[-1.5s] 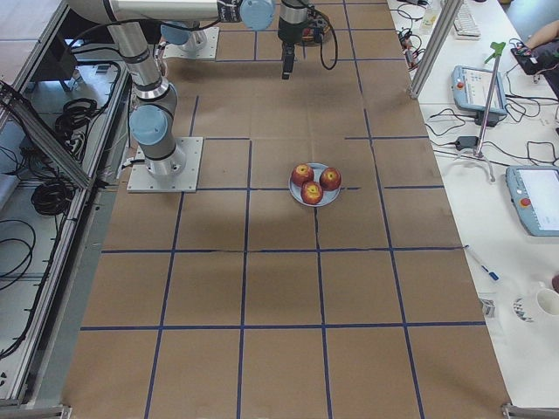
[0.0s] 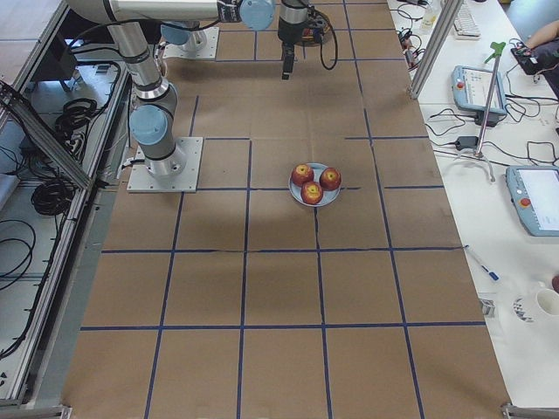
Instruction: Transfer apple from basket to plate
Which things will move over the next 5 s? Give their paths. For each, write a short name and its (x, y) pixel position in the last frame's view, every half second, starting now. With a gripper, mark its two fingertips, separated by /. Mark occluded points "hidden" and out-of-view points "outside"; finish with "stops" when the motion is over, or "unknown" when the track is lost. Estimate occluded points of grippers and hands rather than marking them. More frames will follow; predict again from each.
robot's left gripper: outside outside outside outside/(306, 10) (310, 15)/(306, 25) (309, 23)/(304, 32) (308, 26)/(303, 35) (308, 29)/(304, 36) (311, 24)/(309, 30) (313, 39)/(313, 46) (312, 76)/(312, 83)

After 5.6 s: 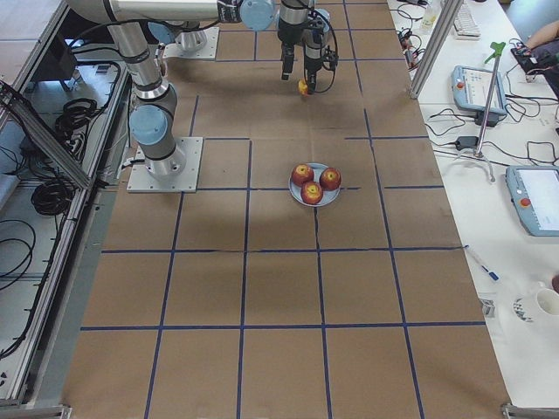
robot's left gripper: (310, 87)/(310, 94) (309, 90)/(310, 98) (310, 87)/(310, 99) (319, 61)/(320, 74) (314, 5)/(311, 16) outside outside outside outside stops
robot's right gripper: (284, 62)/(285, 79) (284, 62)/(285, 79) (284, 62)/(285, 79) (284, 63)/(285, 80) (284, 63)/(285, 80) (284, 63)/(285, 80) (285, 62)/(285, 79) (294, 55)/(294, 72) (307, 53)/(306, 68) (311, 65)/(311, 79) (310, 78)/(309, 92)

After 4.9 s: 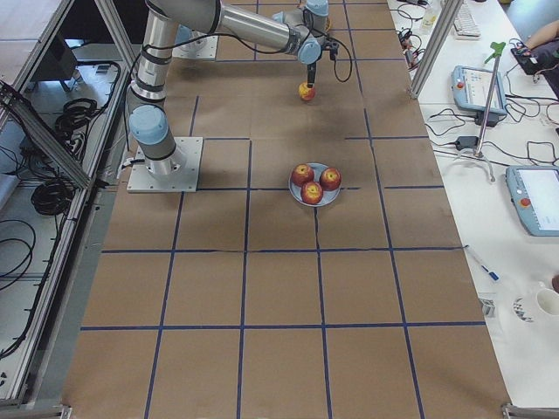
yellow-red apple: (307, 91) (307, 91) (312, 92) (318, 93) (319, 117) (315, 149) (313, 169) stops
robot's right gripper: (310, 75)/(310, 89) (308, 85)/(308, 98) (310, 89)/(310, 97) (318, 83)/(319, 92) (320, 118)/(323, 128) (313, 157)/(316, 169) (310, 167)/(313, 179) (312, 168)/(315, 180) (313, 165)/(316, 180) (320, 151)/(326, 172) (313, 102)/(319, 122)

